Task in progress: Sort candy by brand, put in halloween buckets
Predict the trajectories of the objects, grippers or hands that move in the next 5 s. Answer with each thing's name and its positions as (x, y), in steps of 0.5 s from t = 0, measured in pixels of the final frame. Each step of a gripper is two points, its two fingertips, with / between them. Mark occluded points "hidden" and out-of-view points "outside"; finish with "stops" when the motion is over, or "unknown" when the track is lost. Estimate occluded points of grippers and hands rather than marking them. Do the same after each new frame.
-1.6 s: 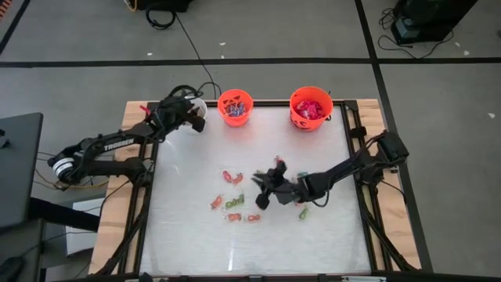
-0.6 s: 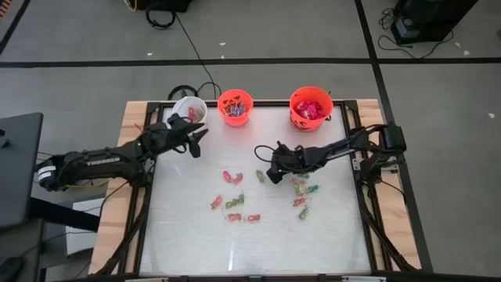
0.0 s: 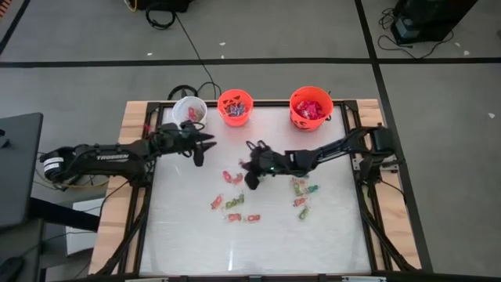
pink wrapped candy: (242, 163) (230, 155) (222, 150) (222, 150) (224, 156) (225, 162) (225, 162) (225, 160) (218, 157) (199, 129) (192, 112)
robot's left gripper: (214, 137)/(217, 142) (222, 144)/(222, 151) (221, 141)/(222, 150) (222, 142)/(222, 148) (221, 139)/(221, 139) (221, 140)/(221, 141) (221, 145)/(221, 145) (221, 147)/(221, 147) (217, 143)/(217, 144) (206, 145)/(206, 145) (207, 142)/(207, 142)
robot's right gripper: (244, 167)/(244, 167) (225, 157)/(225, 157) (221, 151)/(222, 150) (220, 151)/(221, 149) (220, 153)/(223, 147) (222, 153)/(225, 147) (225, 166)/(227, 157) (227, 164)/(229, 158) (223, 159)/(223, 159) (201, 135)/(201, 135) (194, 116)/(197, 112)

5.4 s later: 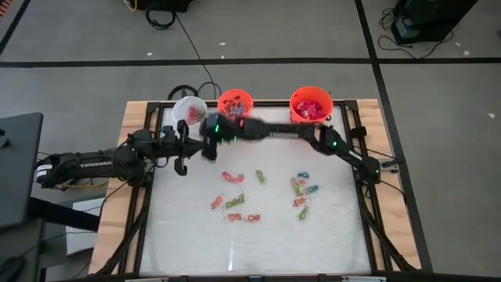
pink wrapped candy: (227, 176) hidden hidden hidden (233, 169) (231, 164) (231, 161) (226, 134) (211, 114) (191, 117) (192, 117)
robot's left gripper: (207, 143)/(207, 144) (197, 144)/(197, 144) (200, 146)/(200, 146) (204, 152)/(205, 158) (221, 163)/(219, 172) (226, 158)/(226, 165) (228, 163)/(228, 163) (221, 135)/(222, 135) (207, 114)/(208, 114) (180, 111)/(181, 111) (177, 110)/(182, 112)
robot's right gripper: (197, 142)/(200, 134) (213, 173)/(215, 165) (227, 182)/(229, 174) (229, 179)/(229, 178) (235, 172)/(235, 171) (233, 167)/(233, 166) (233, 163)/(233, 161) (243, 162)/(245, 156) (242, 162)/(245, 155) (253, 163)/(255, 157) (252, 171)/(254, 165)

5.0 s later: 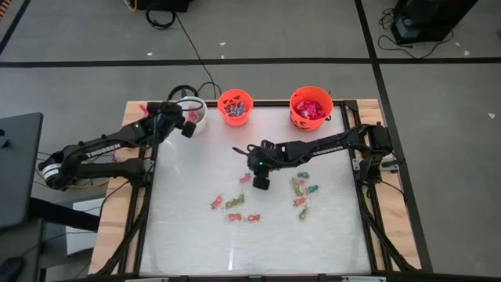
robot's left gripper: (177, 110)/(182, 112) (176, 114)/(181, 117) (174, 116)/(177, 118) (186, 126)/(186, 126) (195, 129)/(195, 129) (215, 176)/(215, 177) (220, 198)/(219, 201) (219, 192)/(220, 198) (218, 170)/(218, 172) (207, 110)/(208, 110) (198, 100)/(203, 104)

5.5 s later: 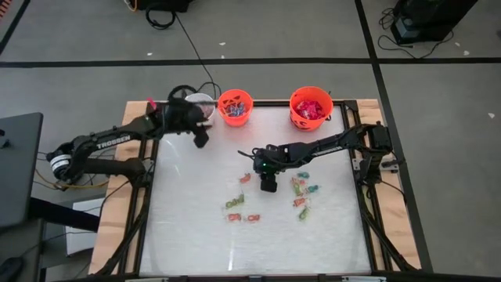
green wrapped candy: hidden hidden (236, 154) (231, 144) (227, 135) (225, 134) (222, 128) (215, 114) hidden hidden hidden
robot's left gripper: (208, 119)/(212, 125) (217, 134)/(219, 141) (223, 135)/(225, 141) (225, 134)/(227, 141) (228, 134)/(230, 142) (229, 136)/(230, 143) (230, 135)/(230, 136) (208, 108)/(209, 109) (192, 102)/(196, 105) (200, 108)/(205, 114) (216, 131)/(218, 138)
robot's right gripper: (260, 177)/(261, 169) (258, 174)/(258, 173) (234, 148)/(234, 148) (228, 137)/(228, 136) (227, 132)/(227, 132) (226, 132)/(226, 131) (225, 131)/(226, 128) (240, 139)/(244, 132) (249, 162)/(251, 154) (248, 173)/(248, 164) (247, 182)/(246, 170)

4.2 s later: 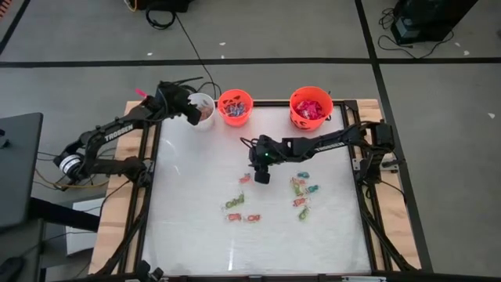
green wrapped candy: (240, 199) (240, 199) (240, 199) (240, 199) (240, 199) (241, 194) (240, 182) (241, 181) (240, 180) (239, 175) (229, 161)
robot's left gripper: (191, 101)/(197, 105) (207, 118)/(211, 125) (220, 141)/(222, 149) (224, 167)/(225, 176) (222, 172)/(223, 179) (221, 172)/(222, 180) (222, 172)/(222, 180) (224, 170)/(224, 178) (225, 169)/(225, 177) (225, 170)/(225, 178) (228, 161)/(229, 170)
robot's right gripper: (249, 165)/(250, 158) (248, 181)/(247, 170) (247, 183)/(247, 174) (241, 179)/(241, 179) (233, 174)/(234, 172) (240, 188)/(238, 177) (241, 175)/(241, 174) (237, 167)/(237, 167) (241, 185)/(240, 175) (240, 175)/(240, 175) (232, 163)/(232, 162)

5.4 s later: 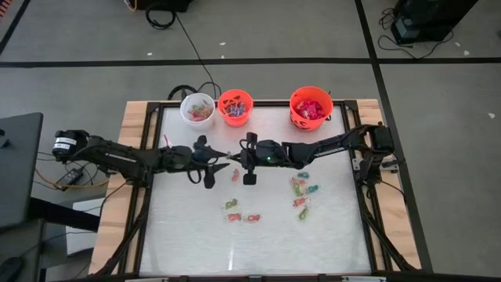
red wrapped candy: (236, 175) (236, 175) (236, 175) (236, 174) (231, 166) (223, 148) (222, 140) (218, 134) (210, 125) (202, 116) (200, 114)
green wrapped candy: (229, 155) (221, 139) (207, 119) (197, 112) stops
robot's left gripper: (228, 154)/(230, 163) (226, 149)/(226, 150) (200, 113)/(200, 113) (189, 108)/(195, 112) (210, 135)/(213, 141) (217, 137)/(219, 144) (222, 138)/(224, 145) (211, 130)/(212, 131) (189, 110)/(193, 113) (202, 125)/(208, 134) (209, 149)/(211, 159)
robot's right gripper: (230, 160)/(230, 159) (231, 158)/(232, 156) (236, 172)/(238, 163) (236, 178)/(236, 168) (234, 167)/(234, 166) (225, 143)/(225, 141) (224, 138)/(224, 137) (229, 157)/(231, 152) (233, 190)/(233, 182) (235, 207)/(232, 195) (236, 209)/(233, 200)

